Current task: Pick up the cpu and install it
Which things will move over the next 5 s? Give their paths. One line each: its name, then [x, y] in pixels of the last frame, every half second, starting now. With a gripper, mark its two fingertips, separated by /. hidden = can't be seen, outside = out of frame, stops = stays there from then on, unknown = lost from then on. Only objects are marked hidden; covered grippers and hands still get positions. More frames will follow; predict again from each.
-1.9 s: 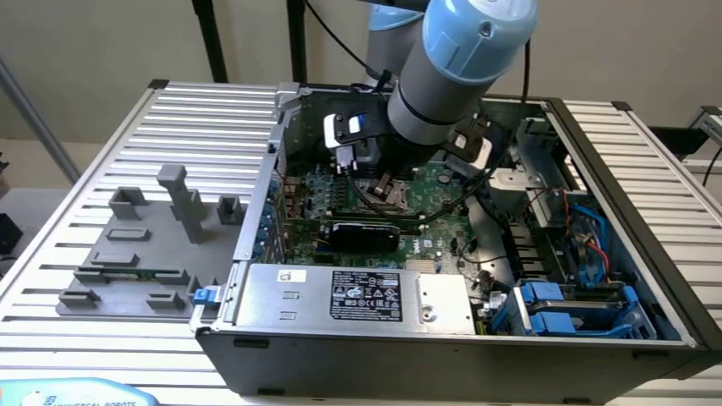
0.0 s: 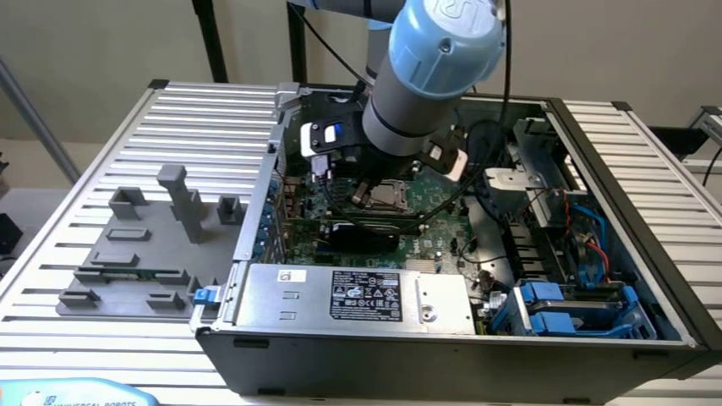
gripper: [362, 194]/[362, 193] [361, 194]/[361, 194] [361, 197]/[361, 197] [359, 200]/[359, 199] [357, 202]/[357, 202] [355, 204]/[355, 204] stops

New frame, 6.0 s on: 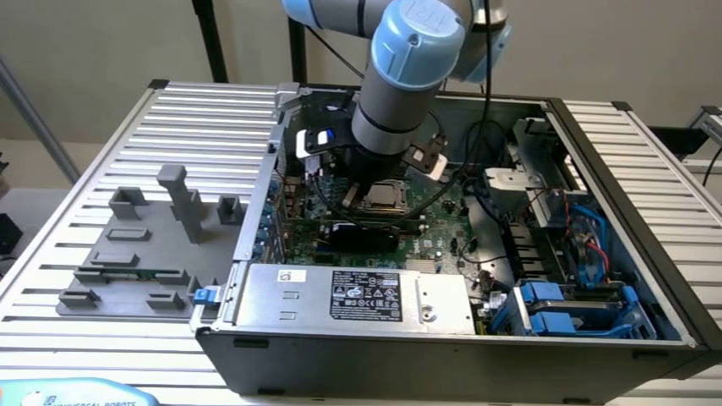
gripper: [353, 207]/[353, 207] [353, 206]/[353, 206] [353, 206]/[353, 205] [353, 198]/[354, 198] [354, 188]/[355, 188] [356, 182]/[357, 182] [358, 187]/[358, 187] [360, 193]/[360, 192] [362, 197]/[362, 197] [361, 201]/[361, 200] [358, 204]/[358, 204]

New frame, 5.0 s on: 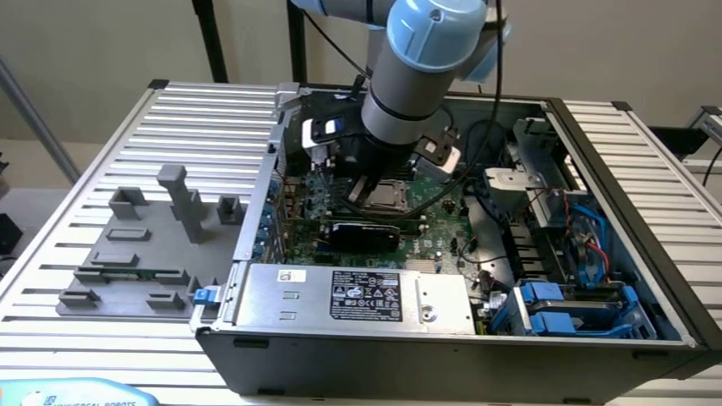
gripper: [358, 204]/[358, 204] [357, 208]/[357, 207] [356, 210]/[356, 209] [356, 211]/[356, 211] [355, 211]/[355, 211] [355, 210]/[355, 210] [354, 209]/[354, 209] [354, 208]/[354, 208] [354, 202]/[355, 202] [355, 193]/[355, 192] [356, 185]/[356, 185]

